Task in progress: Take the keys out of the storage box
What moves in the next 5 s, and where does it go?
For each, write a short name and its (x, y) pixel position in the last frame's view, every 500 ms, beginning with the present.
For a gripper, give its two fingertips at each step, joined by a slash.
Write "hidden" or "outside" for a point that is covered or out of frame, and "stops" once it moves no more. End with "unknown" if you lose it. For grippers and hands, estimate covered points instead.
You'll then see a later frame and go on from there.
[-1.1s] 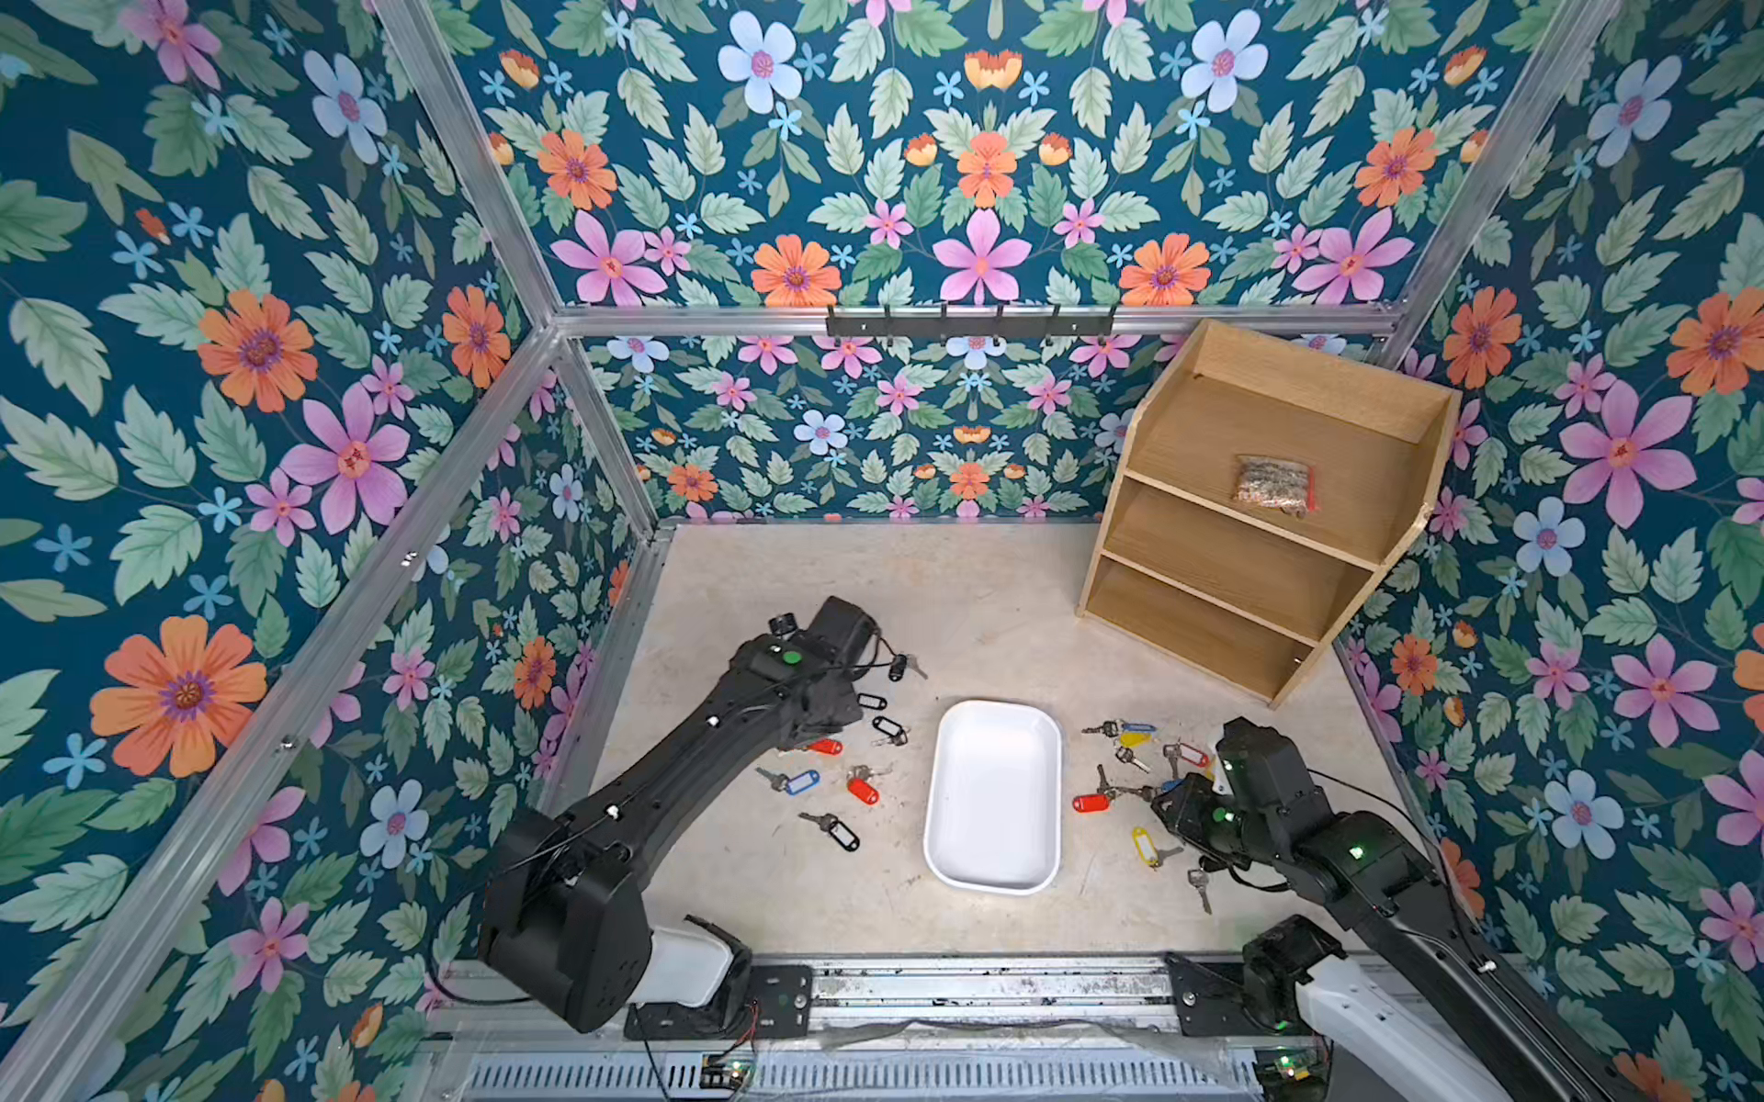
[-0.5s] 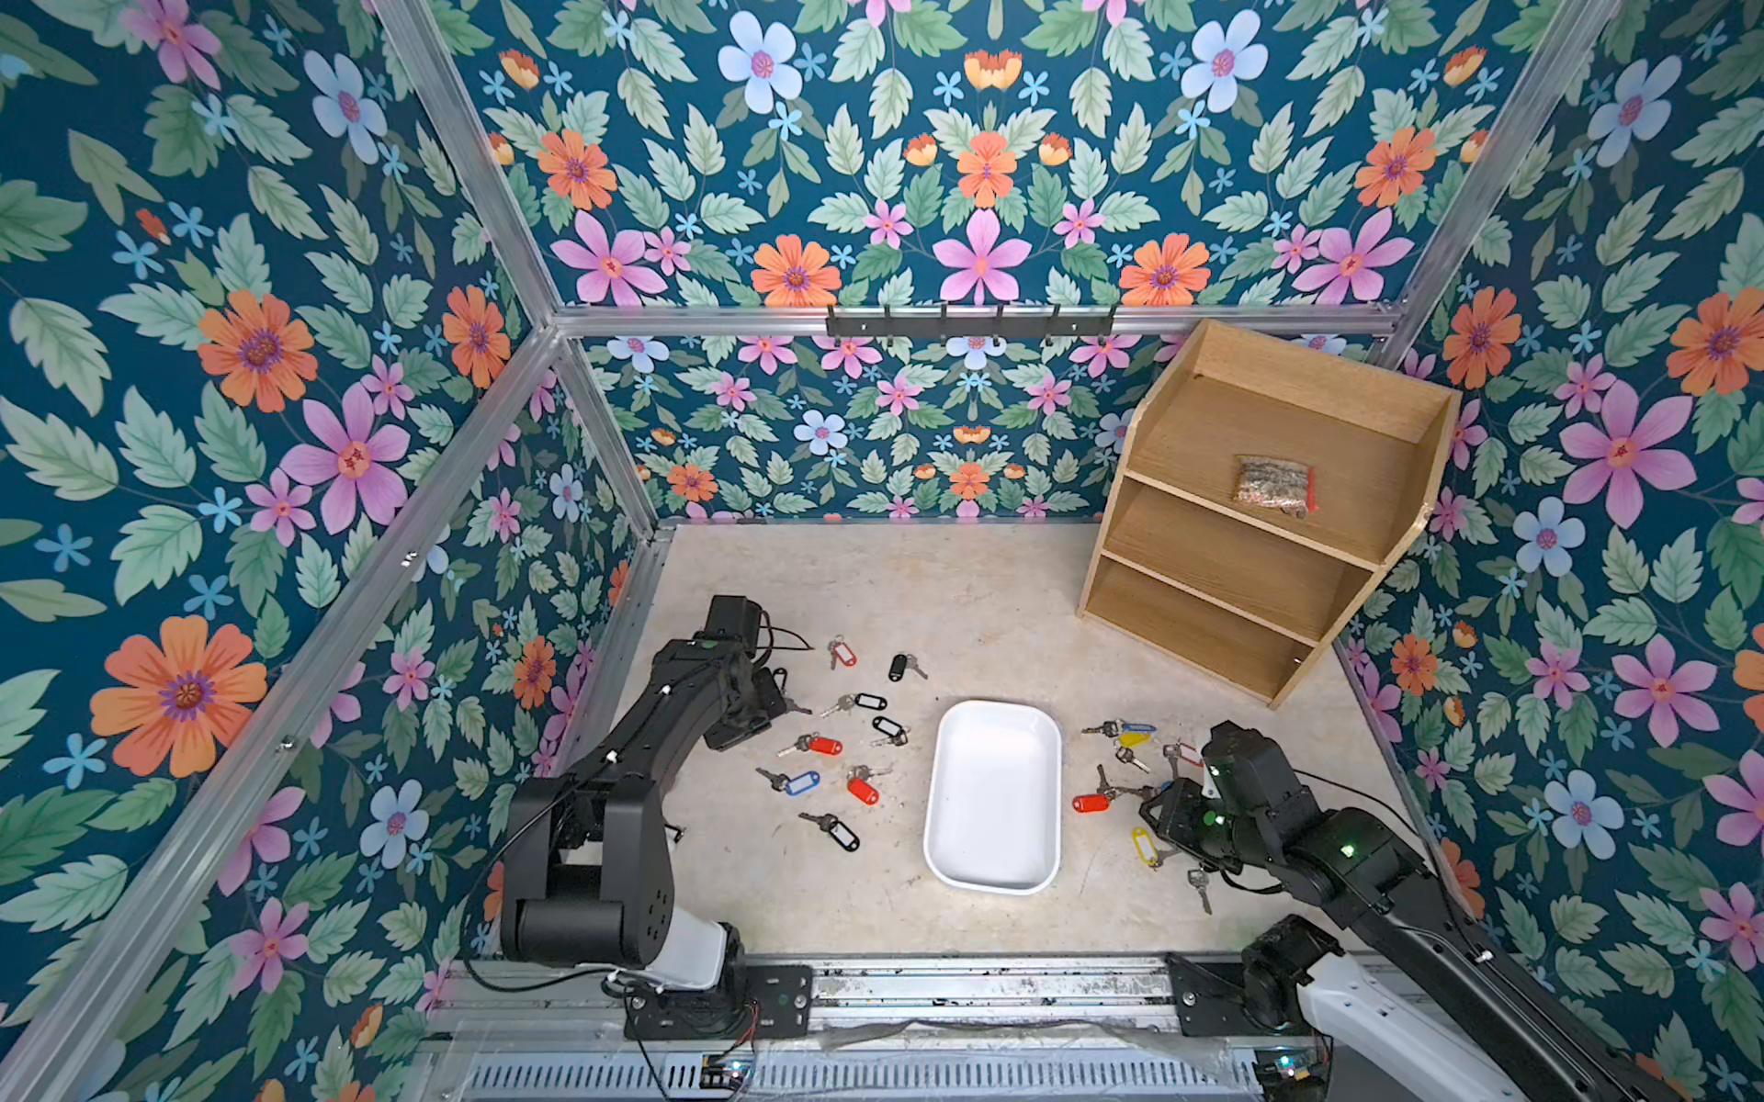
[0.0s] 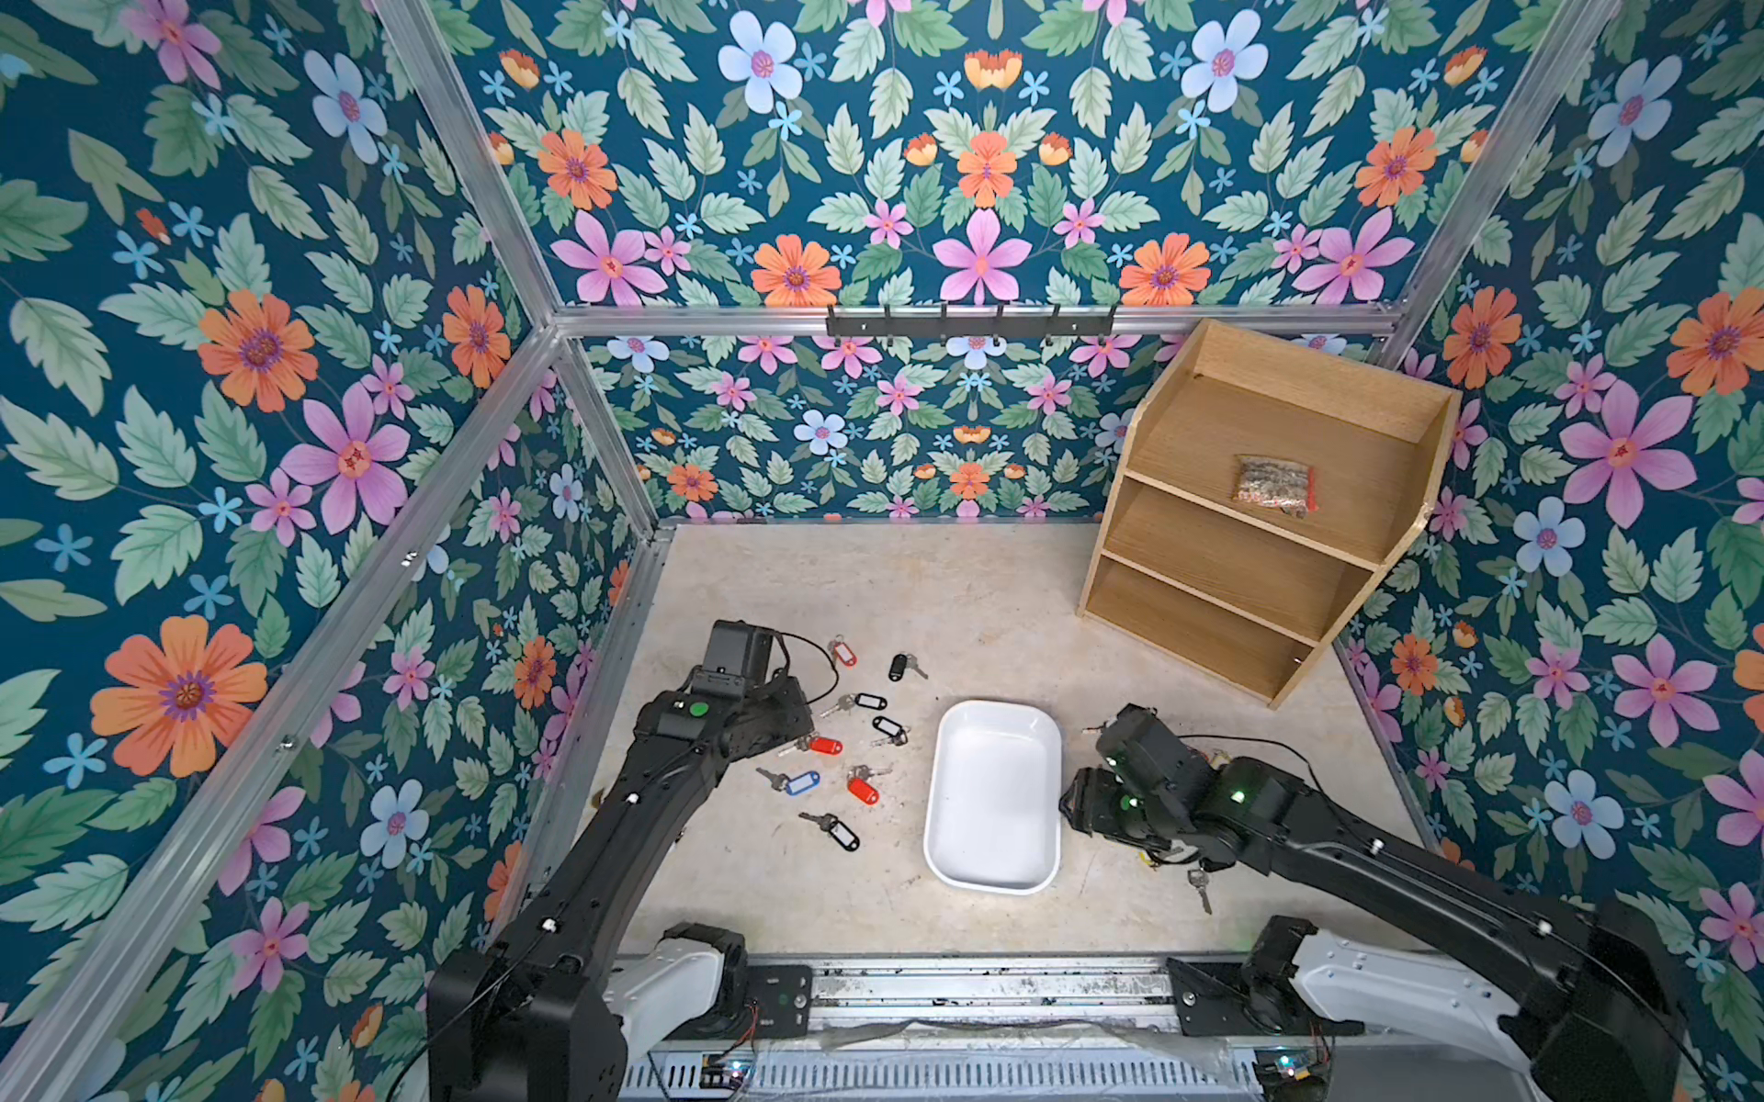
robot's left gripper: (778, 722)/(808, 709) (824, 771)/(855, 760) (912, 833)/(953, 821) (946, 864)/(994, 822) (995, 872)/(1038, 822) (982, 892)/(1021, 843) (982, 884)/(1013, 840) (990, 869)/(1031, 827) (977, 911)/(1014, 868) stops
robot's right gripper: (1062, 805)/(1104, 817) (1029, 723)/(1059, 727) (1018, 695)/(1059, 685) (1074, 704)/(1116, 702) (1097, 734)/(1135, 737) (1099, 749)/(1133, 752) stops

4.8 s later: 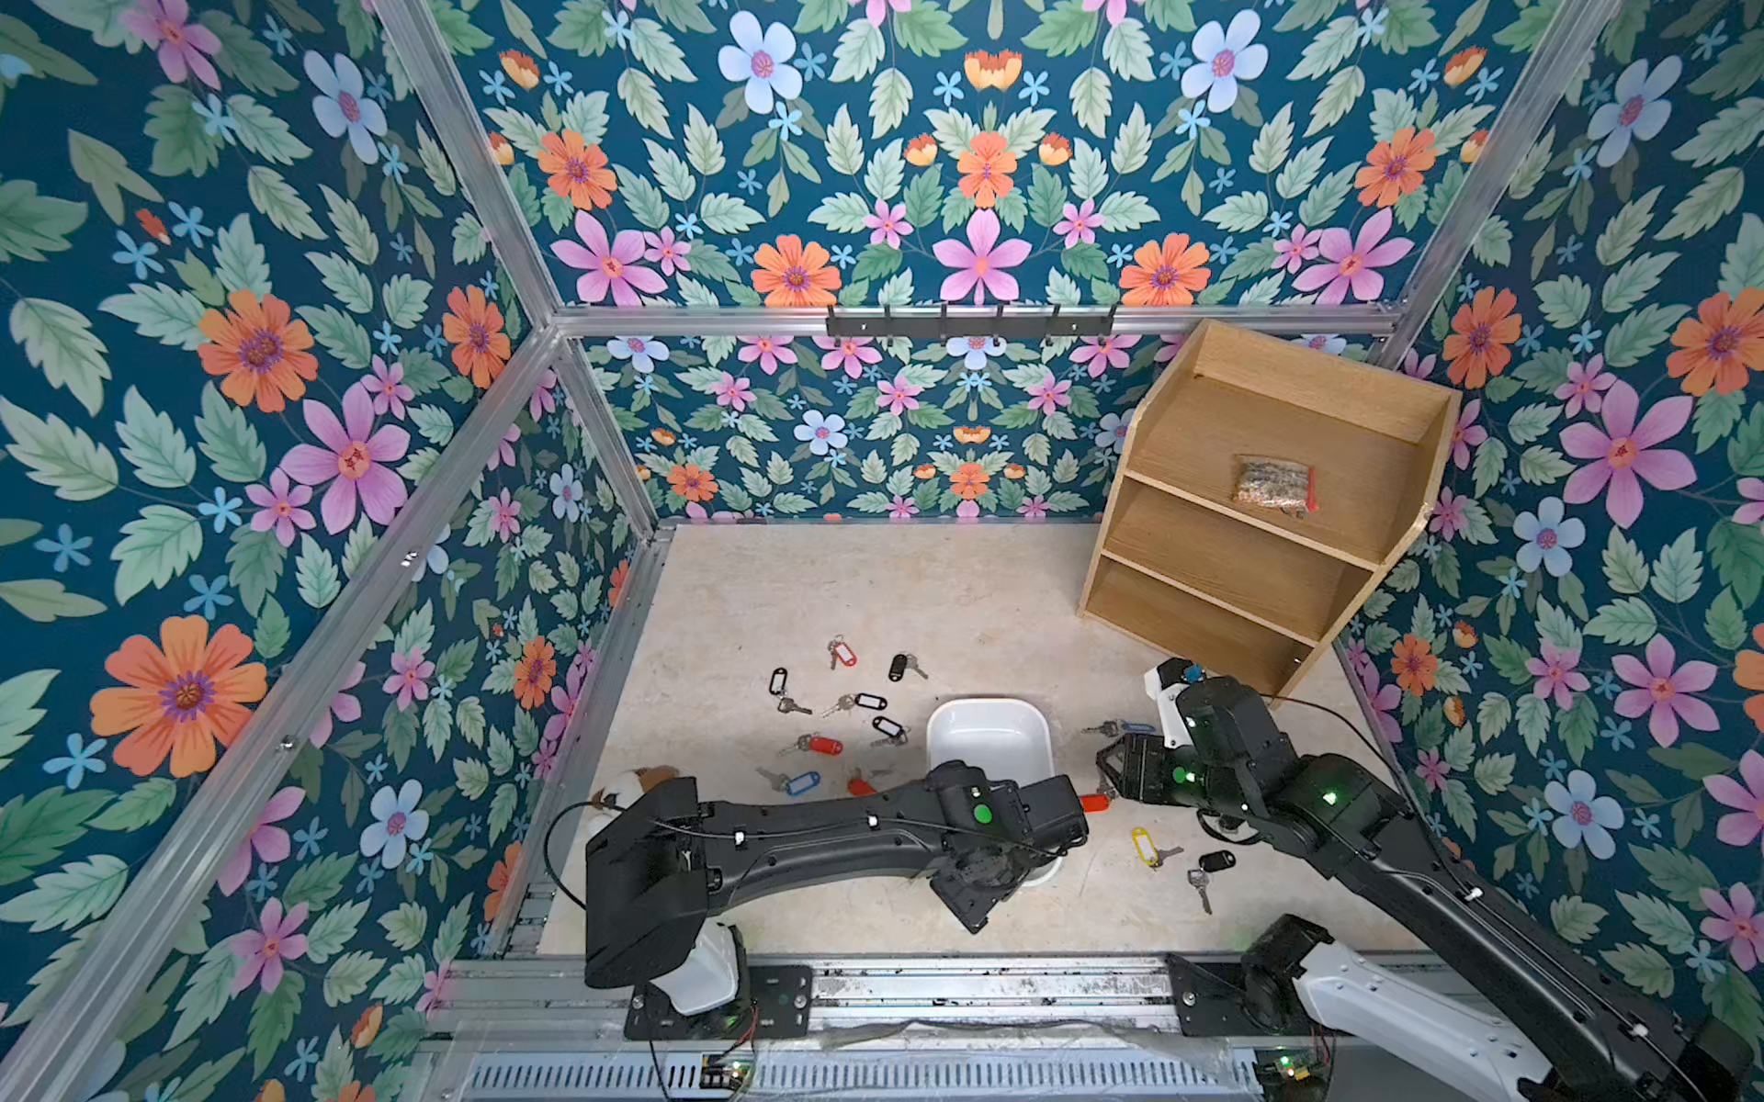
white plastic storage box: (992, 788) (992, 791) (998, 782) (1032, 809) (995, 783) (984, 777) (993, 783) stops
key with red tag: (1094, 796) (1094, 796) (1094, 796) (1123, 828) stops
robot's left gripper: (977, 907)/(1017, 863) (966, 913)/(1003, 867) (964, 885)/(996, 849) (950, 855)/(957, 848) (873, 805)/(879, 802) (889, 770)/(896, 769) (902, 755)/(908, 756) (886, 724)/(936, 733) (801, 646)/(883, 642) (641, 671)/(716, 641) (678, 685)/(747, 664)
robot's right gripper: (1098, 758)/(1130, 762) (1099, 763)/(1130, 766) (1098, 764)/(1129, 768) (1097, 765)/(1128, 769) (1098, 766)/(1128, 770) (1104, 774)/(1133, 779) (1111, 780)/(1141, 786) (1113, 781)/(1149, 791) (1110, 684)/(1170, 696) (1292, 651)/(1369, 686) (1217, 679)/(1282, 700)

